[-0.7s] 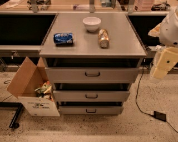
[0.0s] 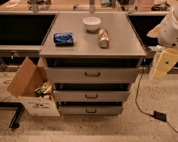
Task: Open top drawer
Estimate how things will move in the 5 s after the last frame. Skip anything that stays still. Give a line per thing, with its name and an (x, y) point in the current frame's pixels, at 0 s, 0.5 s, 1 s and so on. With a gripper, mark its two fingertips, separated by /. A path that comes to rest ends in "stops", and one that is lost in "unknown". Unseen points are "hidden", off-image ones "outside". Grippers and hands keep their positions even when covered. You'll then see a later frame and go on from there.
robot gripper with yellow fingers: (154, 82)/(147, 35) (146, 99)/(133, 59) (142, 108)/(126, 71) (139, 108)/(123, 73) (136, 101)/(123, 66) (131, 98)/(120, 66) (126, 95)/(118, 65) (124, 93)/(117, 65) (122, 92)/(116, 65) (121, 91)/(115, 65) (120, 92)/(114, 66)

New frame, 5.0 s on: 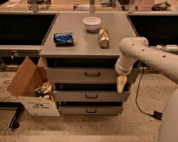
gray drawer with black handle: (92, 71) (92, 74) (92, 76) (93, 79) (93, 80) (93, 80) (93, 81) (93, 83) (93, 86) (93, 88) (93, 89)
robot gripper with yellow fingers: (120, 92)/(114, 66) (118, 88)/(116, 75) (118, 88)/(116, 80) (118, 90)/(117, 84) (120, 96)/(115, 82) (122, 102)/(114, 77) (122, 103)/(115, 81) (122, 104)/(117, 88) (122, 106)/(118, 94) (123, 108)/(119, 98) (123, 109)/(120, 100)

